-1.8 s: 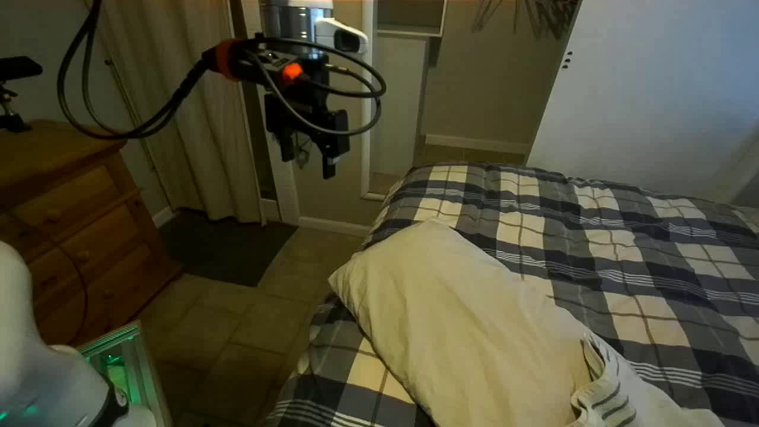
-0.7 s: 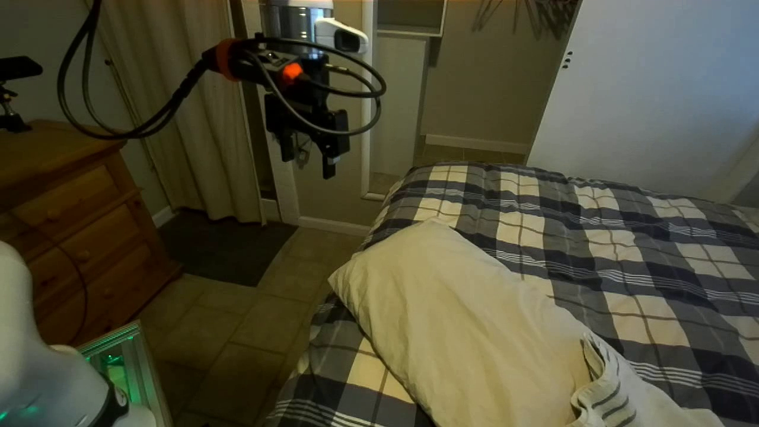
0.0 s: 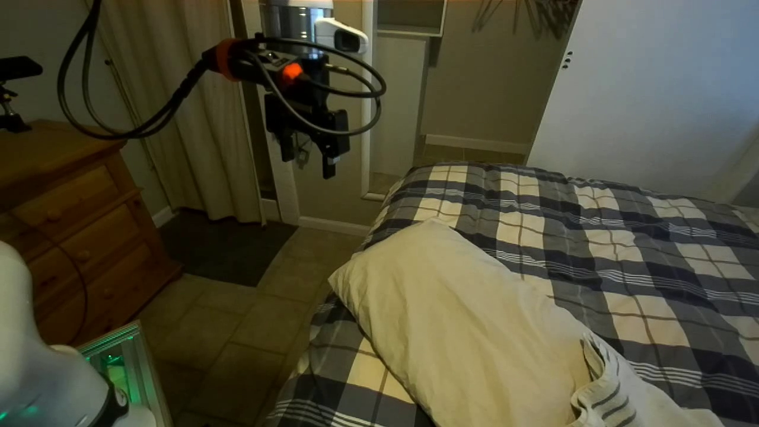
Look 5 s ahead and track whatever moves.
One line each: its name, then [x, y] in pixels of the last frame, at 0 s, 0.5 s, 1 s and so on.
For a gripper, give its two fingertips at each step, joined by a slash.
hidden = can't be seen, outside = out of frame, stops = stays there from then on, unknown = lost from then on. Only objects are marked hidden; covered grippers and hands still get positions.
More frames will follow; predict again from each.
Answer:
gripper: [331, 177]/[293, 162] [327, 166]/[289, 150] [294, 62]/[246, 51] [294, 60]/[245, 49] [294, 60]/[245, 49] [307, 73]/[260, 61] [375, 140]/[326, 123] [382, 147]/[333, 131] [413, 169]/[359, 152] [525, 240]/[457, 217] [562, 254]/[502, 229]

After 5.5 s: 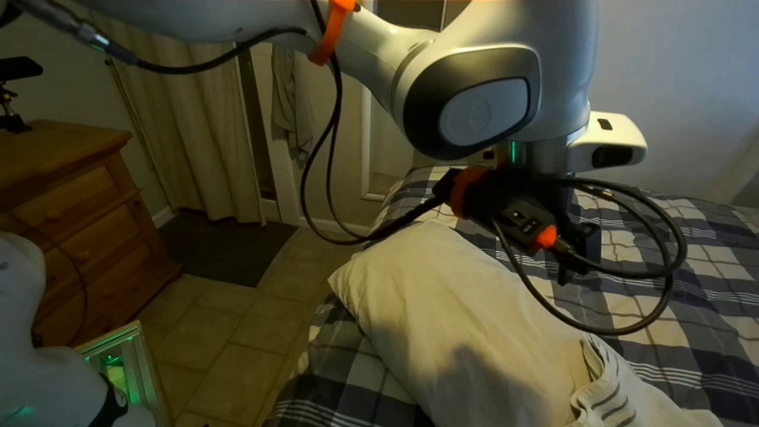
gripper: [566, 281]/[513, 248] [571, 293]/[519, 257] [585, 343]/[536, 301] [613, 381]/[559, 341] [620, 401]/[567, 363] [614, 418]/[563, 381] outside/[556, 399] outside/[568, 415] outside [607, 426]/[603, 424] [637, 380]/[633, 377]

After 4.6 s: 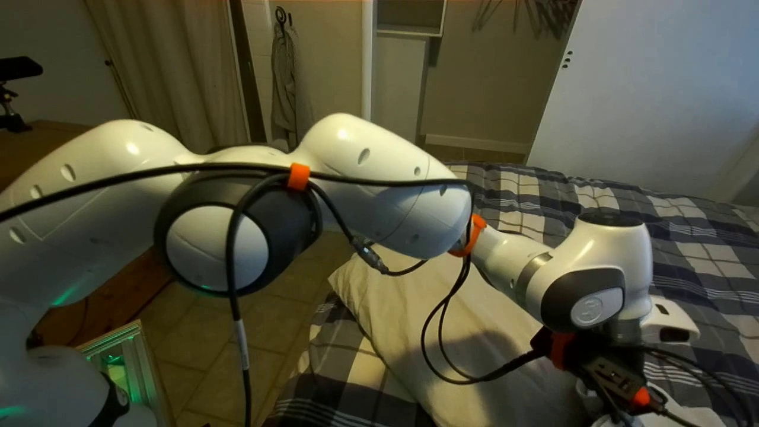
white towel with dark stripes: [640, 401] [625, 390] [594, 366] [561, 341] [540, 335] [522, 333] [503, 332] stops
gripper: [617, 421]/[613, 418] [636, 366]/[632, 364] [608, 296]/[604, 294] [536, 257]/[533, 255] [478, 248]/[476, 246] [451, 250]/[449, 248] [462, 253]/[446, 238] [468, 259]/[442, 236] [472, 263]/[444, 237] [453, 268]/[430, 243] [443, 280]/[420, 258]

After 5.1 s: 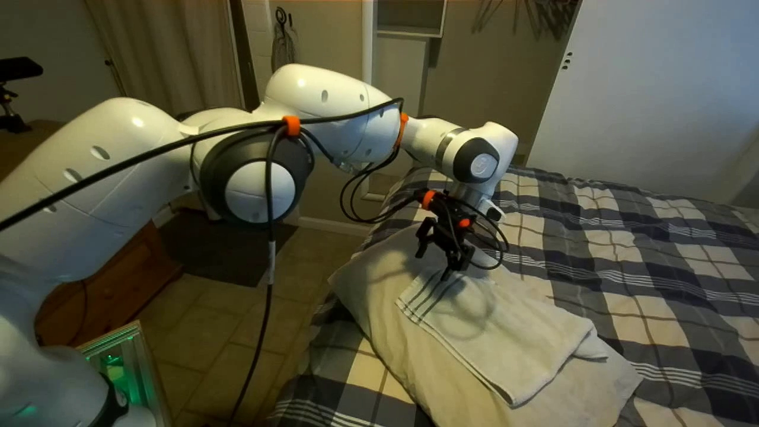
gripper: [444, 281]/[421, 260] [457, 278]/[429, 263] [451, 280]/[424, 266] [443, 270]/[416, 264] [449, 268]/[421, 264] [450, 268]/[422, 264] [452, 265]/[424, 263] [454, 259]/[427, 258] [457, 270]/[430, 271] [452, 267]/[425, 268] [448, 269]/[425, 271]

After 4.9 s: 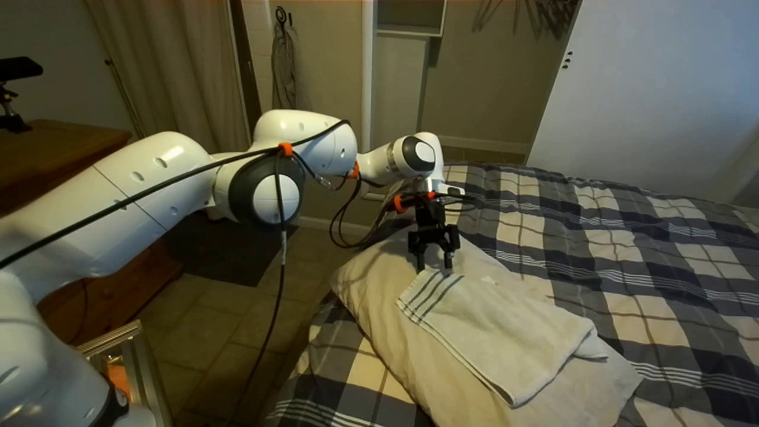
gripper: [449, 267]/[424, 270] [442, 277]/[431, 278] [442, 274]/[435, 275] [449, 269]/[431, 272] [452, 264]/[425, 269] [443, 269]/[426, 272] [436, 276]/[433, 277] [440, 276]/[437, 276] [447, 272]/[434, 275] [453, 266]/[427, 273] [451, 267]/[429, 273]

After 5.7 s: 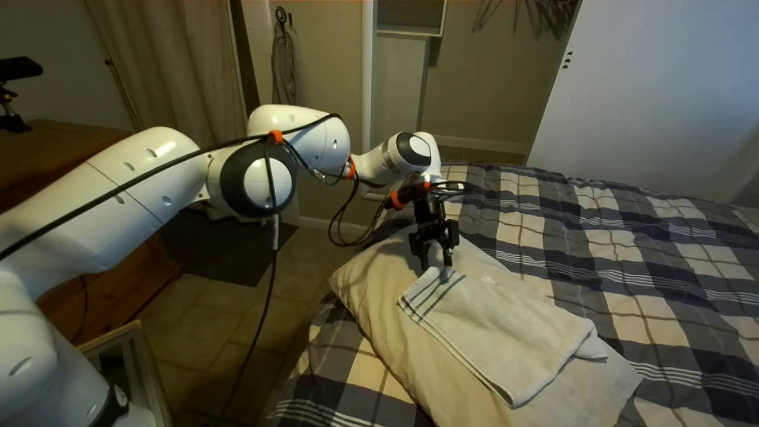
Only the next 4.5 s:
white towel with dark stripes: [502, 332] [502, 332] [503, 332] [502, 332] [502, 332] [505, 333] [511, 332] [513, 325] [503, 311] [495, 298]
gripper: [449, 265]/[428, 270] [443, 273]/[436, 275] [449, 276]/[442, 277] [461, 272]/[439, 277] [460, 278]/[444, 281] [459, 276]/[457, 276] [479, 272]/[477, 272] [489, 251]/[487, 251] [459, 223]/[458, 223] [462, 207]/[462, 208]

